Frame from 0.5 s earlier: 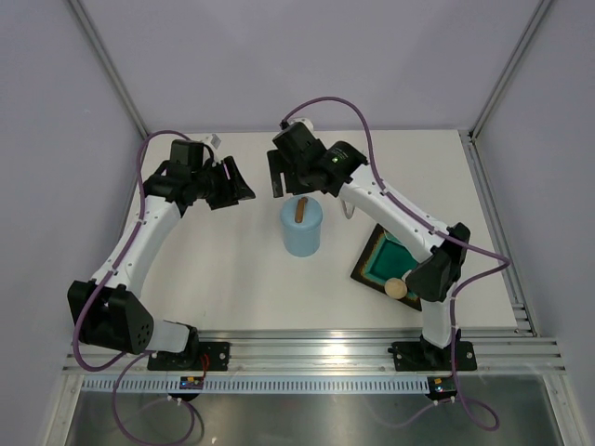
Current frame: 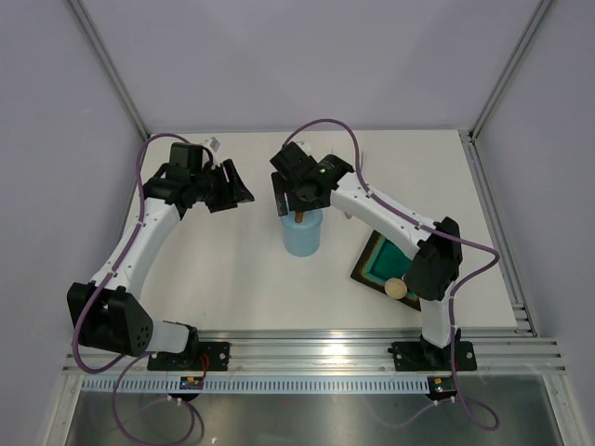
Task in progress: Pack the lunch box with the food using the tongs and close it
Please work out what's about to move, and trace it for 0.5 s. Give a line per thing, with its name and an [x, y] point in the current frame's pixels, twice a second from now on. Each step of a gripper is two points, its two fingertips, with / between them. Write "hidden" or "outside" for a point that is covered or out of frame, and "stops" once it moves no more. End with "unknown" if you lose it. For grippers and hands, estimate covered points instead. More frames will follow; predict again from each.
robot's right gripper: [285, 211]/[312, 205] [342, 166]/[379, 171]

